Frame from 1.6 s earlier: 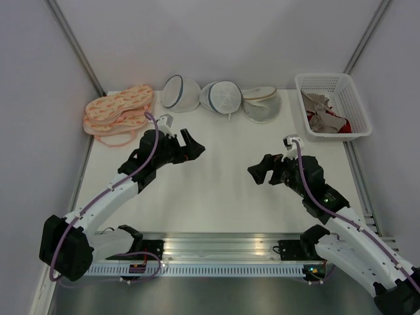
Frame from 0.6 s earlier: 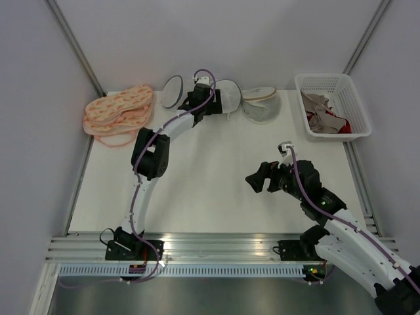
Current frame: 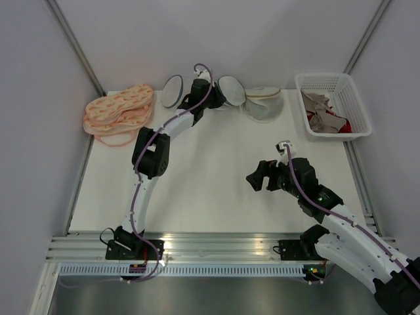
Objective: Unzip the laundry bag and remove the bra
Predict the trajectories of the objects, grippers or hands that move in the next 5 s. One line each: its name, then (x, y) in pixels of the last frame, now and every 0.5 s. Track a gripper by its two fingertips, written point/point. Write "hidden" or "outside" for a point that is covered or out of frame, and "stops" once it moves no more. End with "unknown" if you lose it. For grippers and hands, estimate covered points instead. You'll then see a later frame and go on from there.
white mesh laundry bag with blue zipper: (226, 94) (219, 129) (212, 165) (207, 191) (206, 191) (207, 188) (208, 188) (210, 188) (220, 183) (235, 172) (231, 167)
robot's left gripper: (224, 99)/(225, 99) (212, 124)/(212, 124) (209, 165)/(209, 165) (204, 178)/(204, 178) (204, 179)/(204, 179) (203, 181)/(203, 181) (203, 183)/(203, 183) (203, 184)/(203, 184) (205, 179)/(205, 179) (213, 165)/(222, 163) (212, 190)/(221, 187)
robot's right gripper: (247, 177)/(265, 174) (251, 174)/(269, 171) (243, 183)/(255, 181) (232, 198)/(239, 194) (222, 202)/(225, 200) (224, 199)/(229, 195) (221, 194)/(224, 192) (225, 193)/(225, 193) (235, 194)/(235, 194) (231, 196)/(231, 196) (223, 188)/(223, 188)

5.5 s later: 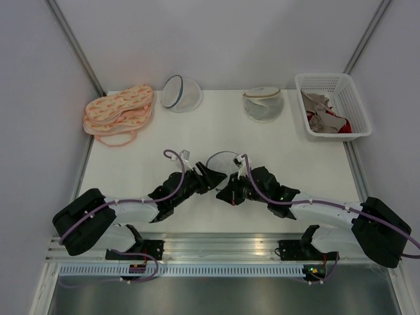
white mesh laundry bag with blue zipper: (224, 172) (222, 174) (219, 175) (212, 175) (212, 175) (211, 175) (210, 177) (211, 178) (217, 176) (230, 169) (226, 177)
robot's left gripper: (217, 178)/(226, 174) (222, 176)/(222, 176) (221, 180)/(221, 180) (209, 179)/(209, 179) (211, 180)/(211, 180) (211, 179)/(211, 179) (210, 180)/(210, 180) (209, 180)/(209, 180) (213, 178)/(213, 178) (204, 163)/(217, 161) (204, 187)/(215, 183)
robot's right gripper: (217, 196)/(217, 196) (222, 195)/(222, 195) (224, 195)/(224, 195) (236, 197)/(236, 197) (218, 200)/(225, 197) (208, 200)/(213, 197) (212, 194)/(212, 194) (218, 196)/(218, 196) (238, 191)/(238, 191) (238, 192)/(238, 192) (212, 200)/(212, 200)

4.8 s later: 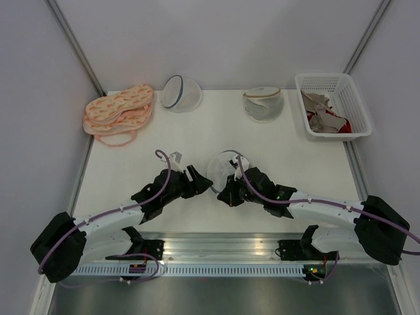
white mesh laundry bag with blue zipper: (227, 173) (224, 183) (227, 178) (229, 172) (221, 181) (217, 188) (214, 187) (215, 179) (217, 180) (219, 185) (217, 185)
robot's left gripper: (200, 185)/(211, 181) (214, 182)/(214, 182) (206, 181)/(206, 181) (209, 158)/(219, 156) (195, 181)/(207, 176) (212, 184)/(212, 184) (205, 178)/(205, 178) (211, 160)/(212, 159) (191, 169)/(202, 165) (205, 180)/(210, 178) (207, 177)/(207, 177)
robot's right gripper: (218, 197)/(218, 197) (211, 201)/(211, 201) (235, 199)/(235, 199) (240, 191)/(240, 191) (216, 195)/(216, 195) (206, 200)/(206, 200) (220, 203)/(220, 203) (241, 189)/(241, 189) (223, 195)/(223, 195) (202, 206)/(202, 206) (204, 207)/(204, 207)

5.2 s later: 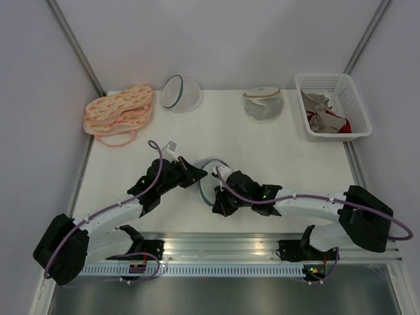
white mesh laundry bag with blue zipper: (216, 184) (216, 184) (218, 186) (218, 187) (216, 191) (216, 195) (223, 196) (230, 196) (227, 197) (225, 192) (229, 179)
black bra: hidden hidden hidden hidden hidden hidden (221, 197) (221, 195) (219, 195) (224, 184) (250, 149)
robot's left gripper: (206, 172)/(206, 172) (199, 172)/(208, 167) (204, 160)/(215, 156) (210, 170)/(211, 170) (207, 177)/(207, 177) (210, 182)/(210, 182) (207, 180)/(207, 180) (204, 187)/(204, 187) stops
robot's right gripper: (213, 210)/(213, 210) (243, 201)/(243, 201) (247, 202)/(247, 202) (247, 202)/(247, 202) (240, 203)/(251, 200) (213, 190)/(231, 182) (245, 182)/(266, 180) (244, 187)/(265, 184) (218, 202)/(230, 198) (226, 192)/(226, 192) (253, 154)/(253, 154)

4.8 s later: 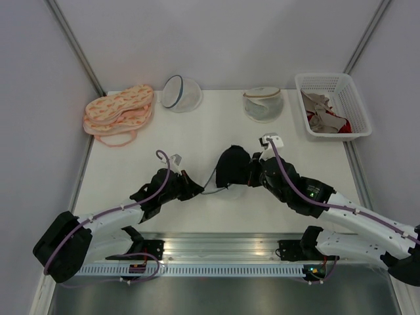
white mesh laundry bag with blue zipper: (228, 182) (229, 175) (231, 173) (231, 173) (231, 173) (232, 173) (232, 173) (231, 172) (229, 170) (215, 183) (199, 207)
black bra: (234, 167) (278, 121) (323, 89) (327, 94) (320, 104) stops
robot's left gripper: (203, 189)/(203, 189) (203, 190)/(203, 190) (205, 187)/(205, 187) (204, 187)/(204, 187) (205, 188)/(205, 188) (205, 185)/(205, 185) (204, 179)/(204, 179) (203, 182)/(203, 182) (203, 181)/(203, 181) (198, 179)/(207, 176) (170, 170)/(183, 162)
robot's right gripper: (243, 167)/(243, 167) (276, 127)/(276, 127) (344, 81)/(344, 81) (326, 99)/(326, 99) (325, 97)/(335, 111) (286, 111)/(304, 122) (265, 170)/(278, 179) (258, 166)/(265, 175) (261, 163)/(261, 163) (230, 152)/(230, 152) (214, 191)/(214, 191)

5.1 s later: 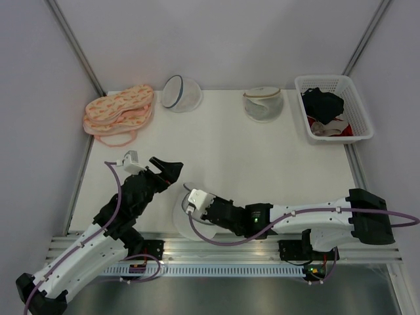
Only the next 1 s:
white mesh laundry bag with blue zipper: (196, 212) (186, 241) (187, 242)
robot's left gripper: (167, 173)/(181, 163) (166, 176)/(180, 167) (171, 178)/(186, 171)
robot's right gripper: (209, 201)/(209, 201) (197, 246)/(201, 219) (214, 195)/(236, 179)

